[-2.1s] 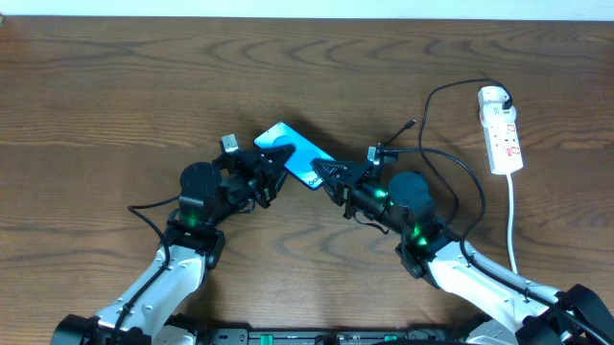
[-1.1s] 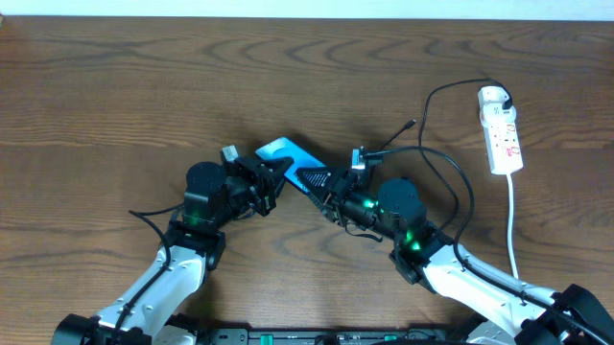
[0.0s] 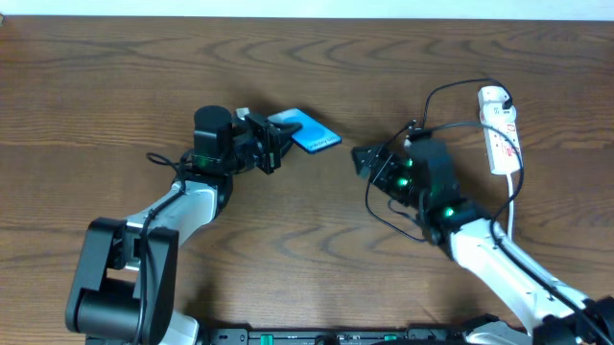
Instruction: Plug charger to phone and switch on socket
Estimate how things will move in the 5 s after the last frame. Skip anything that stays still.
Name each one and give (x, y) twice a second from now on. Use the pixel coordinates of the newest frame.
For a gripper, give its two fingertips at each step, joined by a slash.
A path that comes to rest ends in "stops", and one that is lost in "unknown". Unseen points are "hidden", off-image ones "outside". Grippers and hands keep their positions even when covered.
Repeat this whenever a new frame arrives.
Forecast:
blue-screen smartphone: (303, 130) (316, 147) (319, 152) (319, 152) (319, 152) (319, 152) (319, 152) (319, 152) (319, 152) (318, 144) (318, 131)
black charging cable: (428, 164) (428, 164) (428, 164) (428, 164) (428, 164) (428, 164) (428, 164) (428, 164) (430, 166) (435, 172) (424, 185)
robot's left gripper: (300, 128)/(300, 127) (314, 145)/(314, 144) (315, 148)/(315, 147) (315, 148)/(315, 147) (315, 148)/(315, 147) (315, 148)/(315, 147) (315, 148)/(315, 147) (315, 148)/(315, 147) (315, 148)/(315, 147) (313, 144)/(314, 143) (314, 125)/(314, 124)
robot's right gripper: (352, 152)/(375, 170) (385, 124)/(425, 150) (387, 125)/(424, 148) (384, 123)/(411, 144) (378, 128)/(403, 146) (379, 127)/(400, 140) (384, 128)/(397, 135) (391, 134)/(391, 134) (374, 133)/(374, 133) (399, 147)/(399, 147) (353, 200)/(353, 200)

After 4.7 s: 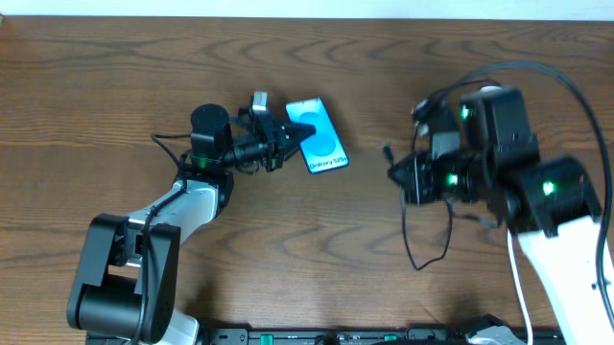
blue-screen smartphone: (318, 135) (318, 129) (318, 129) (318, 129) (318, 129) (319, 130) (317, 130) (316, 129) (316, 127) (312, 114) (311, 113)
black charging cable: (433, 177) (419, 189) (418, 186) (415, 185) (415, 185) (415, 185) (415, 184) stops
robot's right gripper: (390, 170)/(390, 170) (342, 212)/(342, 212) (338, 197)/(338, 197) (332, 197)/(332, 197) (332, 195)/(332, 195) (332, 195)/(332, 195) (331, 193)/(331, 193) (329, 190)/(329, 190) (327, 184)/(327, 184) (324, 171)/(324, 171) (325, 173)/(332, 171)

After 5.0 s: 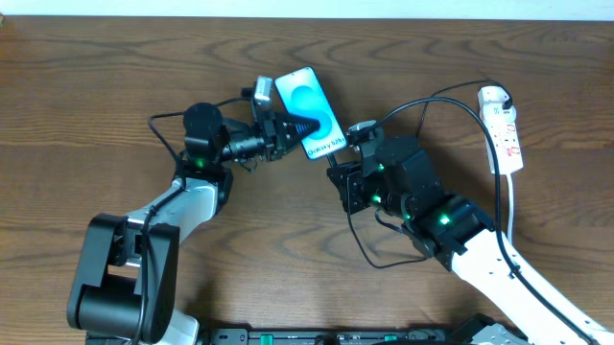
blue-screen smartphone: (311, 113) (315, 114) (319, 116) (317, 115) (319, 117) (341, 112) (362, 113) (370, 127) (368, 138) (366, 150) (365, 155)
black charging cable: (414, 179) (415, 180) (416, 181) (416, 180) (416, 181) (424, 179) (431, 180) (432, 184) (433, 187) stops
robot's left gripper: (322, 131)/(322, 130) (328, 135)/(328, 135) (327, 131)/(327, 131) (326, 132)/(326, 132) (326, 133)/(326, 133) (332, 128)/(332, 128) (376, 115)/(377, 114) (370, 153)/(371, 153) (368, 161)/(371, 161) (365, 166)/(371, 166) (361, 167)/(375, 164)
robot's right gripper: (325, 173)/(332, 171) (351, 195)/(374, 184) (333, 189)/(349, 184) (331, 176)/(331, 176) (329, 177)/(331, 176) (358, 187)/(392, 175) (456, 191)/(501, 188) (458, 193)/(504, 192) (457, 195)/(504, 195) stops

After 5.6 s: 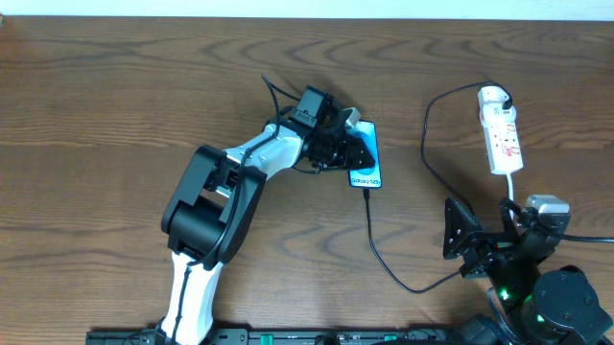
blue-screen smartphone: (364, 153) (374, 155) (381, 155) stops
robot's left gripper: (354, 164)/(371, 165) (360, 163)/(378, 170) (317, 141)/(346, 148) (207, 78)/(256, 83) (177, 170)/(237, 175) (177, 179)/(236, 183) (158, 184)/(221, 184) (119, 209)/(188, 202) (113, 220)/(184, 213) stops
robot's right gripper: (455, 197)/(504, 197) (455, 196)/(504, 198) (452, 193)/(503, 196) (430, 172)/(481, 184) (450, 163)/(472, 178) (516, 169)/(516, 169) (537, 138)/(537, 138) (527, 132)/(527, 132) (516, 129)/(516, 129) (514, 128)/(514, 128) (514, 123)/(514, 123)

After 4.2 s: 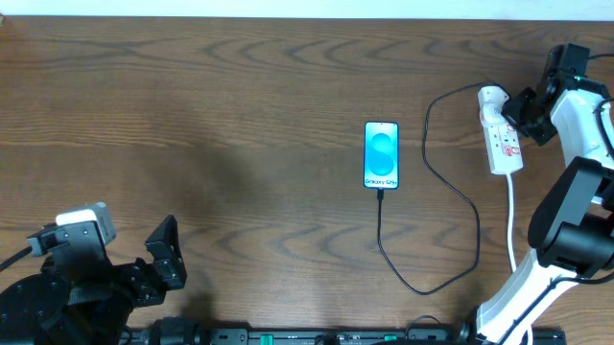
robot's left gripper: (113, 220)/(184, 213) (113, 221)/(184, 214) (113, 221)/(184, 214) (113, 221)/(184, 214) (113, 221)/(184, 214) (113, 222)/(184, 215) (103, 257)/(180, 253) (104, 307)/(181, 304) (117, 331)/(189, 326) (117, 331)/(189, 326) outside
robot's right gripper: (517, 126)/(517, 126) (513, 125)/(513, 125) (513, 123)/(513, 123) (509, 126)/(509, 126) (495, 131)/(495, 131) (563, 82)/(563, 82) outside outside outside outside outside

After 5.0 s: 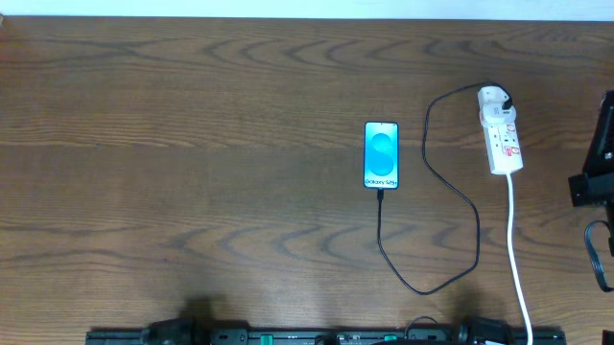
robot's left gripper: outside outside outside (105, 250)/(173, 239) (136, 199)/(193, 196) (149, 204)/(200, 200) (149, 205)/(200, 200) (150, 205)/(200, 200) (170, 202)/(220, 204) (181, 201)/(230, 207) (181, 201)/(230, 207)

